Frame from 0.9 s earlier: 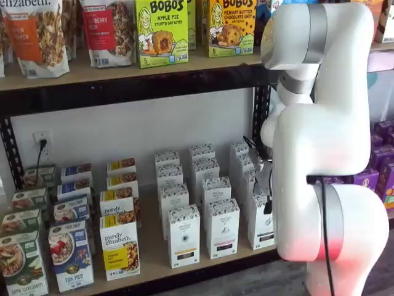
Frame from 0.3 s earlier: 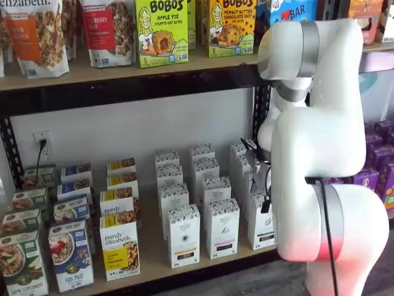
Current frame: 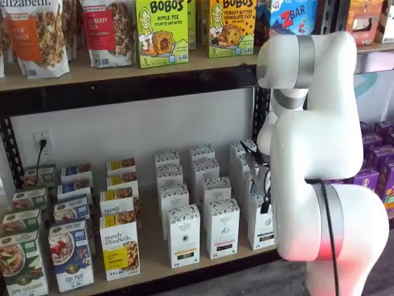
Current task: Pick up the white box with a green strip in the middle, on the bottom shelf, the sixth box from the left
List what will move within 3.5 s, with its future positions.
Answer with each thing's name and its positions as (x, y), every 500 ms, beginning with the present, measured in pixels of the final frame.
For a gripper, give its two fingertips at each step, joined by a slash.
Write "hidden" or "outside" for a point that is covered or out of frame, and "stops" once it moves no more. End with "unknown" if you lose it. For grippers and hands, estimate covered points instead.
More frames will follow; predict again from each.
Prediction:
robot gripper: (263, 213)/(284, 208) (263, 217)/(284, 212) (266, 219)/(284, 214) (266, 219)/(283, 214) (264, 220)/(281, 215) (263, 222)/(280, 217) (264, 225)/(281, 220) (266, 222)/(283, 217)

